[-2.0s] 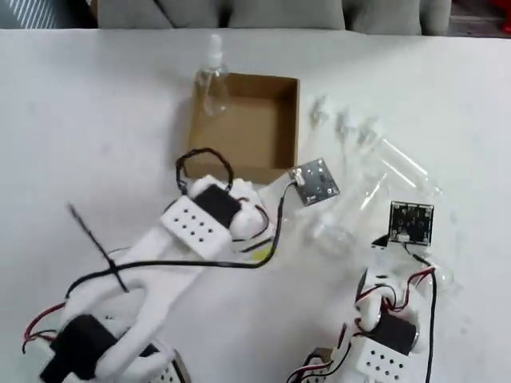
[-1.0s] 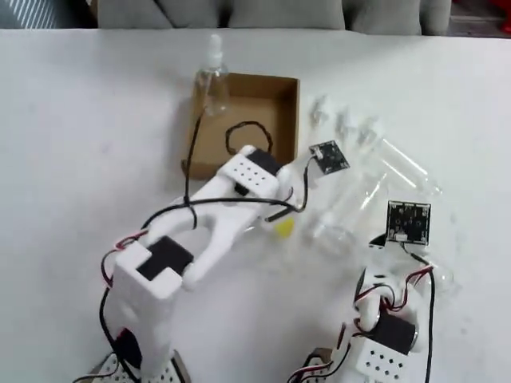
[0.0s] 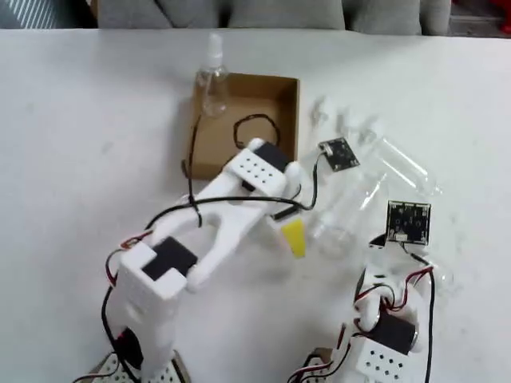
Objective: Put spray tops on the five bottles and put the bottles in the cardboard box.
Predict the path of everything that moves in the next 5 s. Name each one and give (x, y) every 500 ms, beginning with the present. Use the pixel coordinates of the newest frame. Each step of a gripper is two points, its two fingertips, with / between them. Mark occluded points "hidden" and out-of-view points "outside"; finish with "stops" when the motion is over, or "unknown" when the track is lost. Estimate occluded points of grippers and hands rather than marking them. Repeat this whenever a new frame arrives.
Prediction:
clear plastic bottle: (281, 227) (281, 225) (281, 224) (265, 223) (222, 217) (175, 208) (159, 205) stops
left gripper: (263, 218)/(301, 256) (264, 219)/(295, 250) (266, 220)/(290, 244) (249, 223)/(269, 246) (203, 222)/(226, 243) (158, 204)/(194, 215) (142, 191)/(187, 196) stops
right gripper: (386, 233)/(395, 235) (385, 233)/(394, 234) (384, 232)/(393, 234) (384, 232)/(393, 234) (384, 232)/(393, 234) (387, 216)/(397, 217) (382, 161)/(395, 162) (356, 118)/(374, 118) (339, 116)/(362, 116) (337, 126)/(358, 126) (339, 127)/(354, 127)

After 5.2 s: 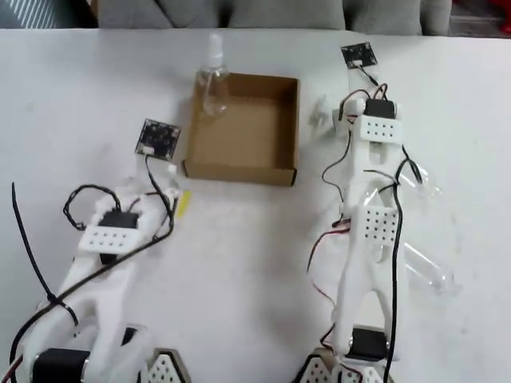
clear plastic bottle: (159, 205) (159, 205) (164, 204) (187, 199) (211, 210) (220, 220) stops
white spray top with tube: hidden hidden hidden (429, 94) (382, 74) (314, 60) (289, 66) (260, 79) (252, 88) (244, 108) (247, 108)
left gripper: (142, 190)/(188, 193) (142, 190)/(188, 193) (150, 183)/(194, 191) (180, 168)/(221, 183) (213, 173)/(251, 194) (225, 183)/(260, 206) stops
right gripper: (340, 128)/(352, 128) (404, 117)/(416, 120) (430, 119)/(444, 122) (418, 103)/(438, 106) (365, 58)/(394, 60) (297, 34)/(329, 32) (274, 41)/(306, 39) (245, 52)/(276, 48) (235, 63)/(267, 58) (228, 86)/(258, 80) (230, 85)/(261, 78)

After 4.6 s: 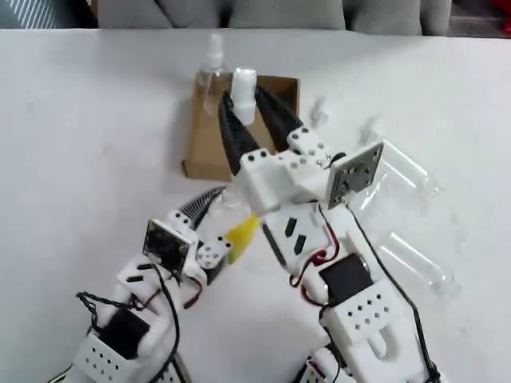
white spray top with tube: (243, 113) (248, 107) (249, 105) (249, 104) (247, 107) (238, 133) (230, 160) (233, 180) (237, 188) stops
right gripper: (226, 91)/(256, 85) (231, 83)/(263, 76) (232, 81)/(263, 75) (232, 80)/(264, 74) (231, 84)/(262, 78) (221, 114)/(250, 106) (211, 143)/(239, 133) (208, 162)/(238, 146) (214, 153)/(246, 131) (240, 132)/(257, 122) (238, 135)/(246, 133)

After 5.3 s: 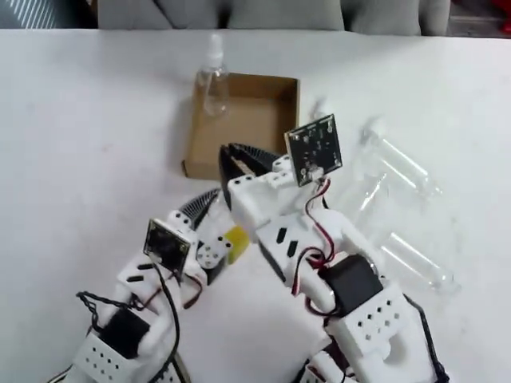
clear plastic bottle: (224, 222) (207, 211) (190, 200) (177, 172) (171, 118) (184, 99) (196, 94) (201, 105) (204, 114) stops
white spray top with tube: (232, 192) (212, 181) (192, 170) (176, 141) (168, 84) (184, 67) (197, 65) (203, 79) (204, 86) stops
left gripper: (225, 187)/(261, 208) (202, 172)/(245, 188) (180, 157)/(229, 168) (162, 129)/(217, 137) (152, 81)/(213, 87) (169, 67)/(217, 72) (185, 59)/(224, 64) (192, 73)/(228, 77) (194, 84)/(228, 87) (194, 85)/(229, 89) (195, 88)/(234, 96)
right gripper: (222, 145)/(230, 144) (267, 158)/(276, 157) (313, 170)/(322, 170) (339, 189)/(348, 189) (337, 218)/(345, 218) (348, 226)/(355, 226) stops

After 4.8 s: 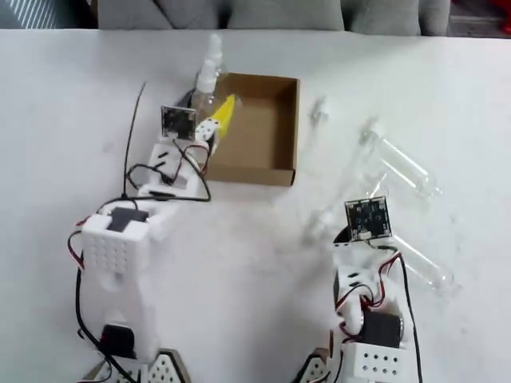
left gripper: (196, 88)/(234, 95) (194, 89)/(235, 97) (188, 93)/(231, 100) (197, 110)/(235, 116) (218, 136)/(245, 142) (238, 162)/(255, 169) (270, 166)/(285, 175) (306, 165)/(320, 177) (295, 175)/(309, 188) (219, 187)/(233, 197) (165, 198)/(178, 203)
right gripper: (348, 226)/(355, 226) (348, 226)/(355, 226) (348, 226)/(355, 226) (364, 226)/(371, 227) (390, 227)/(397, 229) (416, 228)/(424, 231) (422, 230)/(430, 233) (424, 231)/(431, 235) (423, 229)/(430, 232) (414, 210)/(421, 214) (398, 171)/(407, 173)

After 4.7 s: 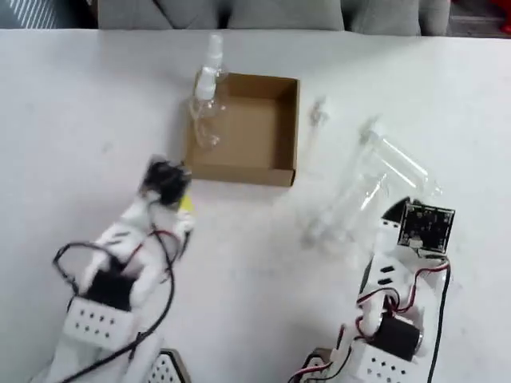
left gripper: (173, 189)/(187, 196) (160, 204)/(172, 208) (152, 212)/(164, 215) (152, 212)/(164, 215) (152, 212)/(164, 215) (152, 212)/(164, 215) (152, 212)/(164, 215) (154, 214)/(164, 219) stops
right gripper: (407, 197)/(415, 200) (392, 154)/(402, 155) (372, 125)/(385, 125) (345, 118)/(363, 118) (318, 112)/(340, 112) (313, 117)/(330, 117) (317, 115)/(329, 115) (327, 100)/(340, 100) (313, 119)/(327, 117) (284, 165)/(298, 161) (254, 218)/(265, 211)

